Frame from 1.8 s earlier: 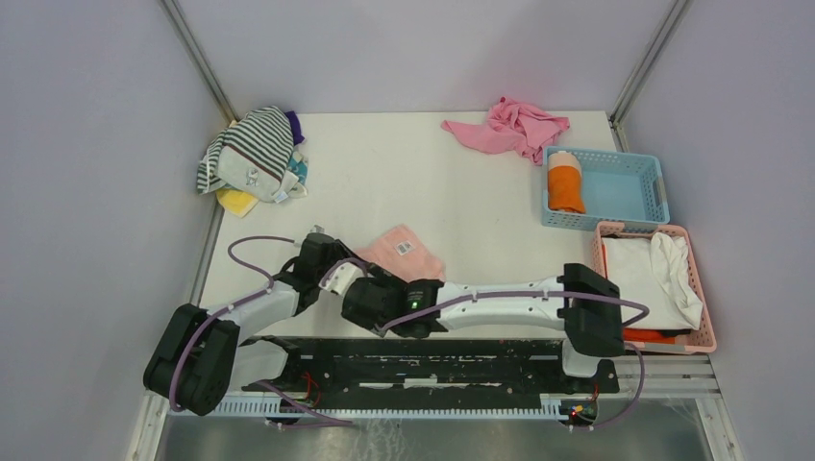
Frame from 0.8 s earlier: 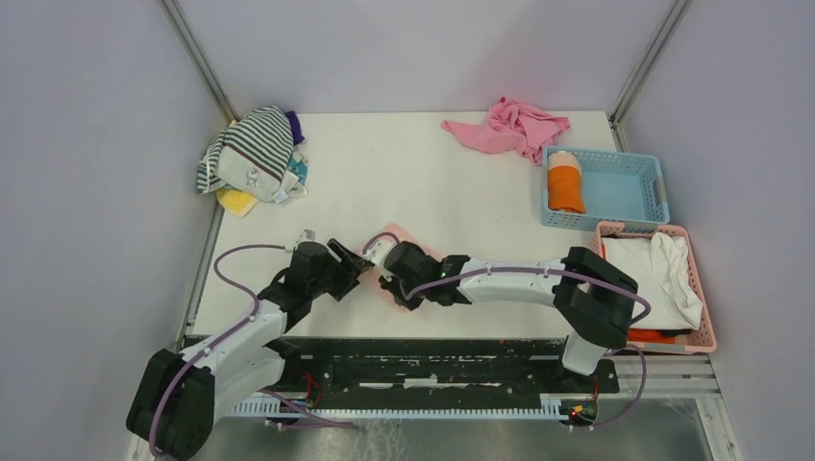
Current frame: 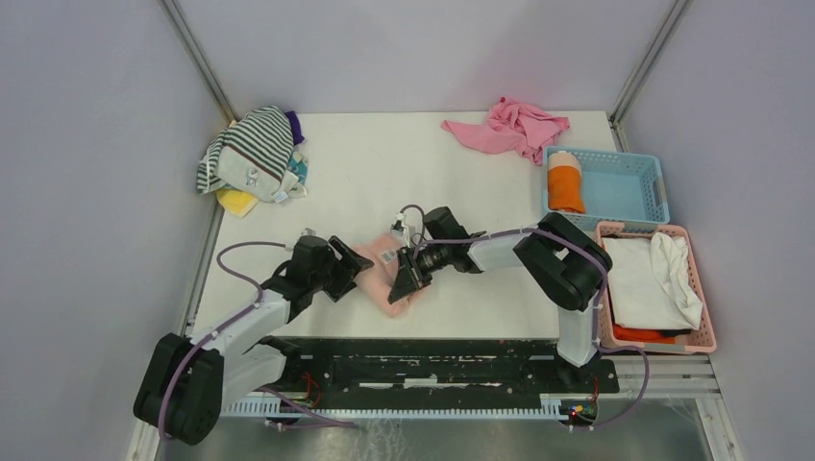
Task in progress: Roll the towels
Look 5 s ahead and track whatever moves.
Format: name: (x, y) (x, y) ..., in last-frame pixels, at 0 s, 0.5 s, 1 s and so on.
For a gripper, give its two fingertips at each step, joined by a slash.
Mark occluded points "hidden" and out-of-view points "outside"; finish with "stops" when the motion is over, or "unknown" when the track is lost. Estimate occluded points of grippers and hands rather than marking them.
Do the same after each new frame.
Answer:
robot's right gripper: (392, 300)/(393, 300) (394, 297)/(400, 294) (394, 300)/(411, 280) (381, 311)/(392, 288) (392, 298)/(392, 297) (386, 299)/(386, 298) (388, 297)/(389, 296) (395, 296)/(413, 279) (373, 313)/(387, 284) (386, 304)/(393, 288) (390, 297)/(395, 290)

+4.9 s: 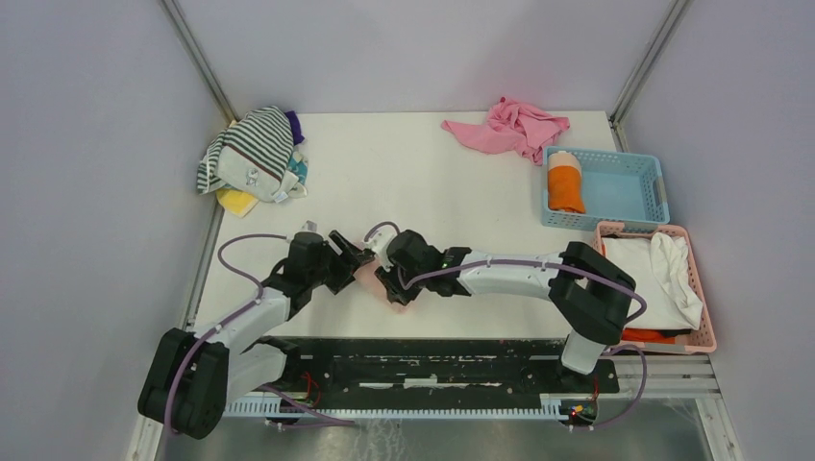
light pink towel: (382, 278) (381, 280) (383, 279) (384, 279) (385, 278) (394, 270) (437, 233) (480, 196) (587, 165) (623, 170) (603, 183)
robot's left gripper: (356, 275)/(372, 257) (357, 275)/(372, 258) (364, 272)/(376, 259) (367, 272)/(379, 260) (370, 271)/(382, 259) (377, 266)/(389, 253) (377, 249)/(392, 231) (331, 190)/(354, 173) (308, 209)/(338, 195) stops
robot's right gripper: (391, 297)/(396, 290) (387, 296)/(391, 293) (392, 298)/(405, 289) (376, 294)/(394, 267) (379, 299)/(396, 275) (386, 290)/(395, 278) (404, 281)/(413, 272) (471, 215)/(483, 206) (604, 168)/(619, 163) (619, 179)/(633, 174) (590, 198)/(603, 194)

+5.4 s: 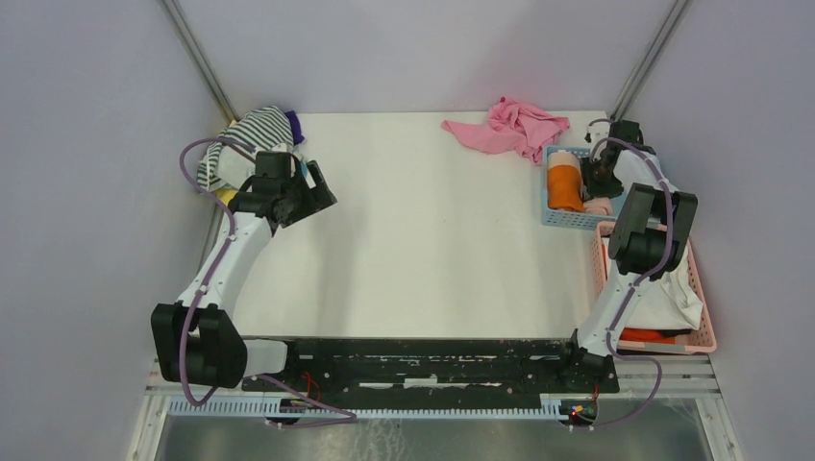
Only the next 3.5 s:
robot's left gripper: (305, 214)/(335, 199) (305, 215)/(335, 201) (306, 216)/(334, 201) (306, 216)/(335, 202) (306, 216)/(335, 201) (305, 215)/(334, 200) (287, 191)/(319, 176) (223, 207)/(260, 192)
robot's right gripper: (585, 200)/(597, 199) (583, 196)/(598, 197) (579, 195)/(592, 196) (576, 194)/(595, 197) (577, 188)/(604, 193) (594, 180)/(627, 186) (616, 142)/(655, 157) (596, 194)/(642, 200)

